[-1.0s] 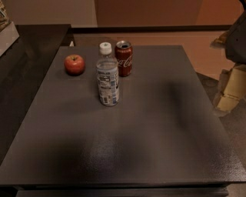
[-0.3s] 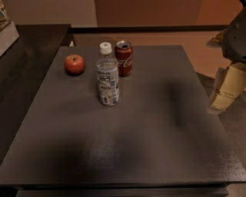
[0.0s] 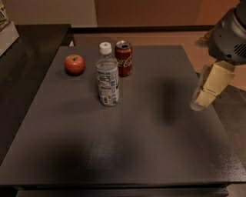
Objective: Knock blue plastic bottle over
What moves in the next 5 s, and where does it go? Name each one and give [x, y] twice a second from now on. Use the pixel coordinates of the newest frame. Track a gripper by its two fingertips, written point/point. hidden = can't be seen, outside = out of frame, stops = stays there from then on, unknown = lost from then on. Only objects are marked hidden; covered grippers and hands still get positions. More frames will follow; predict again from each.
clear plastic bottle with blue label: [108, 77] [108, 77] [108, 77] [108, 77] [108, 77] [107, 77] [106, 77] [109, 70] [113, 62] [118, 65] [121, 71]
robot gripper with beige fingers: [196, 107]/[197, 43] [163, 100]/[172, 40] [133, 94]/[148, 38] [119, 95]/[132, 42] [105, 95]/[117, 46] [101, 90]/[111, 54] [100, 82]/[105, 62] [103, 75]/[106, 57] [109, 68]/[110, 50] [114, 72]/[114, 54] [117, 79]/[116, 62]

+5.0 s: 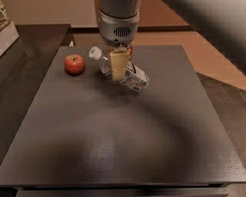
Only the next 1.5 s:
clear plastic bottle with blue label: [121, 71] [118, 82] [116, 90] [114, 94]
robot gripper with beige fingers: [117, 79]/[116, 62] [115, 91]/[114, 73] [113, 101]/[112, 83] [111, 107]/[110, 89]

